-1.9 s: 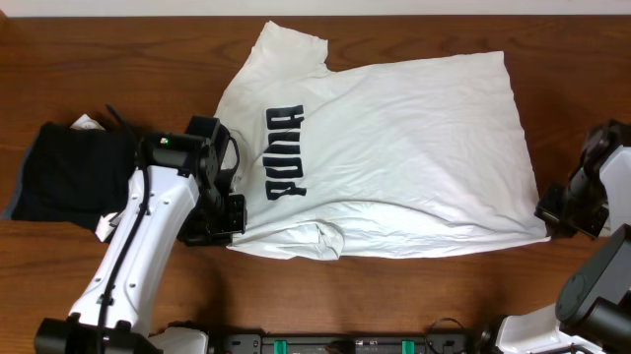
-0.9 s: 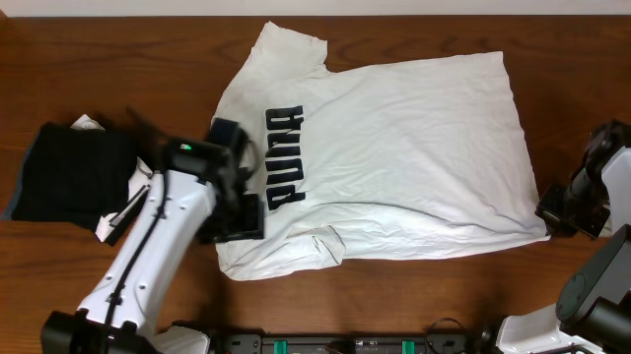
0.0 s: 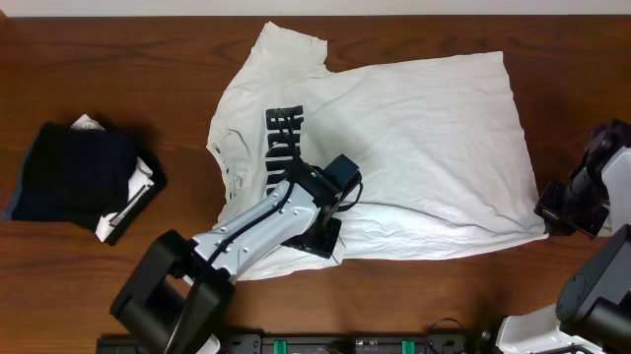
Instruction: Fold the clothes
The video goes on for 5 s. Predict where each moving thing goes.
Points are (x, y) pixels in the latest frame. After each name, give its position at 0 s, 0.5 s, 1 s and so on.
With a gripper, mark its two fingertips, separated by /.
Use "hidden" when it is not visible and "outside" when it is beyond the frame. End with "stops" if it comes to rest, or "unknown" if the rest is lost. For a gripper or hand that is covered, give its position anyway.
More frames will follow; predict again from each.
robot's left gripper: (300, 243)/(322, 250) (297, 249)/(319, 255) (300, 246)/(322, 252) (303, 245)/(323, 249) (309, 249)/(311, 249) (284, 269)/(285, 269) (276, 303)/(277, 303) (257, 315)/(291, 322) (246, 268)/(281, 267) (225, 267)/(254, 259) (236, 280)/(262, 272)

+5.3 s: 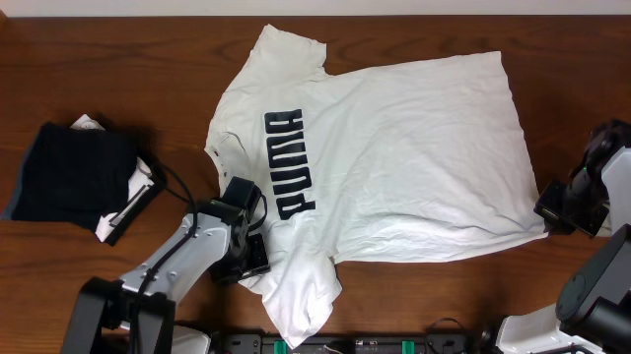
white Puma T-shirt: (359, 169) (355, 170) (351, 171) (350, 170) (349, 172) (350, 168) (349, 150) stops
robot's left gripper: (240, 278)/(263, 271) (236, 270)/(237, 270) (221, 270)/(222, 270) (219, 255)/(219, 255) (215, 251)/(216, 251) (211, 237)/(212, 236) (204, 191)/(205, 191) (211, 179)/(212, 178) (213, 174)/(214, 173) (207, 193)/(223, 183) (210, 195)/(226, 185)
robot's right gripper: (549, 231)/(549, 231) (550, 231)/(550, 231) (550, 233)/(550, 233) (561, 230)/(561, 230) (579, 226)/(579, 226) (599, 223)/(599, 223) (579, 167)/(579, 167) (546, 151)/(546, 151) (524, 154)/(524, 154) (526, 168)/(535, 172) (519, 169)/(526, 172)

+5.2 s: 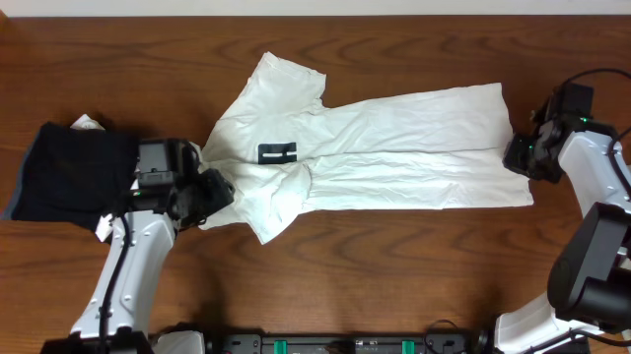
robot's left gripper: (218, 196)/(234, 187) (242, 214)/(258, 206) (246, 222)/(261, 215) (258, 221)/(261, 219) (256, 227)/(261, 224) (253, 227)/(262, 222) (253, 226)/(262, 221) (263, 226)/(264, 225) (260, 171)/(261, 171) (256, 148)/(257, 147) (259, 125)/(259, 125)
robot's right gripper: (513, 164)/(517, 166) (499, 178)/(502, 179) stops

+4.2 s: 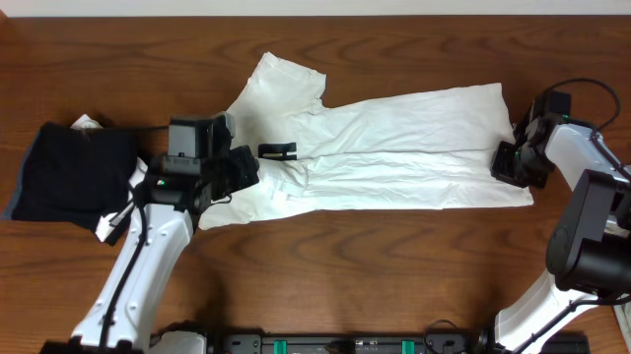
robot's left gripper: (256, 162)/(257, 162) (257, 138)/(258, 138) (259, 114)/(260, 114) (254, 183)/(255, 183) (229, 187)/(231, 186) (219, 194)/(221, 193) (257, 165)/(258, 164) (231, 173)/(231, 173) (223, 187)/(224, 187) (222, 207)/(226, 206) (204, 227)/(207, 225)
robot's right gripper: (499, 178)/(502, 180) (499, 178)/(502, 180) (499, 178)/(502, 180) (499, 178)/(502, 180) (499, 179)/(502, 180) (499, 179)/(502, 180) (499, 179)/(502, 180) (499, 179)/(502, 180) (498, 180)/(502, 182) (496, 194)/(502, 196) (503, 201)/(506, 203)

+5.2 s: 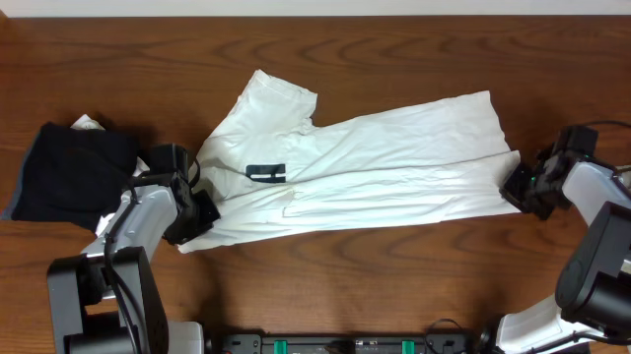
white Puma T-shirt: (345, 170) (345, 177) (344, 184) (344, 191) stops
robot's left gripper: (201, 230)/(205, 228) (201, 231)/(203, 229) (195, 232)/(198, 230) (196, 188)/(221, 180) (209, 110)/(239, 107) (225, 115)/(251, 117) (240, 124)/(242, 124) (233, 100)/(233, 100) stops
robot's right gripper: (504, 203)/(506, 205) (505, 205)/(505, 205) (521, 218)/(524, 221) (512, 189)/(525, 196) (484, 164)/(531, 178) (483, 173)/(526, 185) (495, 175)/(517, 181) (494, 135)/(522, 143) (480, 128)/(507, 134) (485, 122)/(504, 127) (493, 126)/(493, 126)

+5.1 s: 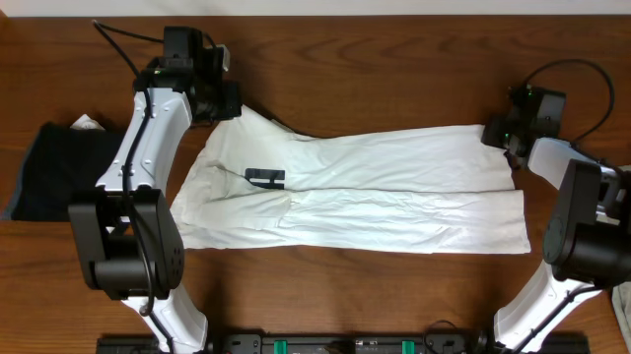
white Puma T-shirt: (344, 191) (347, 194) (346, 196) (348, 205) (348, 208) stops
robot's left gripper: (233, 105)/(234, 105) (233, 127)/(234, 127) (228, 131)/(229, 131) (219, 156)/(220, 156) (218, 165)/(218, 165) (215, 187)/(216, 187) (214, 199)/(215, 198) (214, 201)/(214, 201) (218, 224)/(219, 223) (211, 229)/(220, 226) (211, 202)/(216, 201)
robot's right gripper: (495, 127)/(495, 127) (523, 139)/(523, 139) (518, 161)/(518, 161) (528, 175)/(528, 175) (528, 185)/(528, 185) (530, 190)/(532, 191) (531, 194)/(536, 196) (529, 194)/(535, 197) stops

